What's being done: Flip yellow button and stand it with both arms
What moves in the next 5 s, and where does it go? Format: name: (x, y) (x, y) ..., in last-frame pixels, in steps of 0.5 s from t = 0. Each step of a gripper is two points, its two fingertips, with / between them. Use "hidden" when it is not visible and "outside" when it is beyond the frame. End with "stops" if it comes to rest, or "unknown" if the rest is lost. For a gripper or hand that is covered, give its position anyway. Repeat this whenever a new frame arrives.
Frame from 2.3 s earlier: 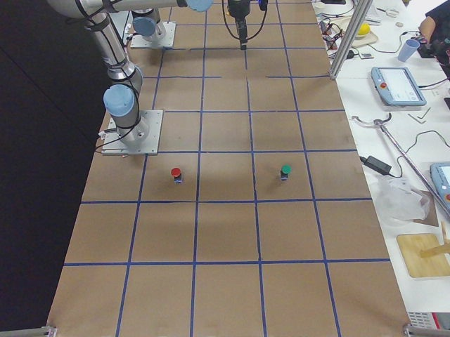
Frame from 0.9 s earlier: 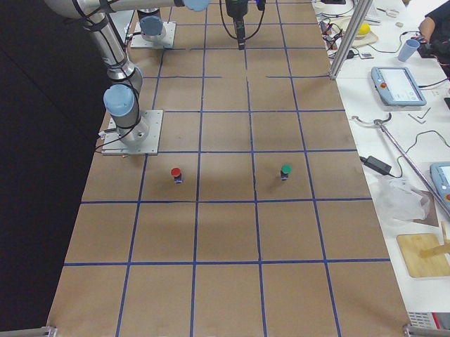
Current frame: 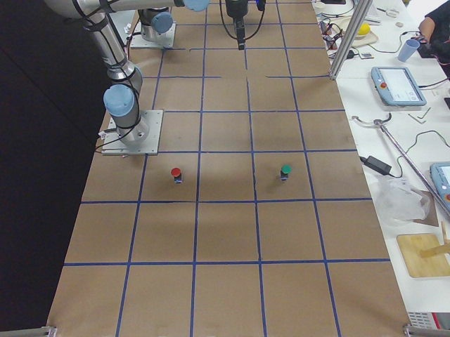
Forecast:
robot's left gripper: outside outside outside/(227, 3) outside/(228, 5) (230, 2)/(229, 5) (231, 0)/(230, 2) (236, 3)/(235, 3) outside outside outside outside
robot's right gripper: (239, 36)/(242, 50) (239, 36)/(242, 50) (239, 36)/(242, 50) (239, 36)/(241, 50) (239, 37)/(241, 50) (239, 36)/(241, 50) (239, 36)/(241, 50) (239, 37)/(242, 51) (243, 38)/(241, 57) (237, 21)/(229, 43) (243, 2)/(233, 25)

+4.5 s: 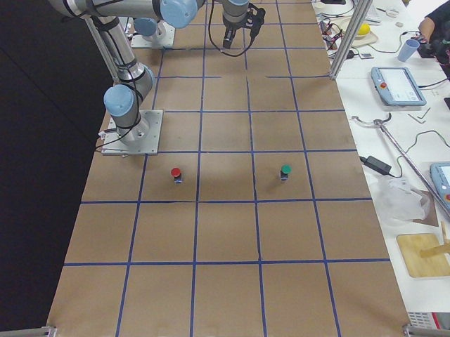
robot's right gripper: (237, 23)/(229, 45) (243, 3)/(233, 26) outside/(234, 5) outside outside outside outside outside outside outside (226, 39)/(221, 48)

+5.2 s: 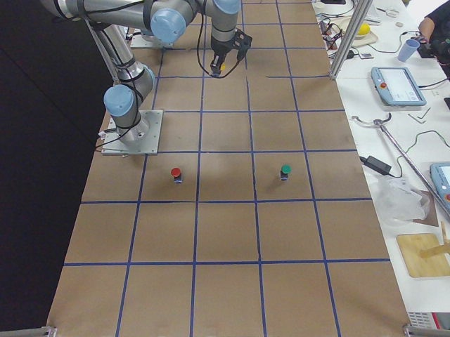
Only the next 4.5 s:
yellow push button: (219, 69) (225, 110) (232, 150) (232, 166) (231, 170) (229, 174) stops
robot's left gripper: outside outside outside/(244, 1) outside outside outside outside stops
robot's right gripper: (222, 63)/(218, 71) (227, 117)/(223, 123) (234, 153)/(228, 158) (231, 169)/(226, 175) (231, 172)/(226, 178) (235, 165)/(225, 179) (245, 130)/(238, 146) (251, 64)/(252, 78) (241, 37)/(244, 50) (237, 35)/(239, 48)

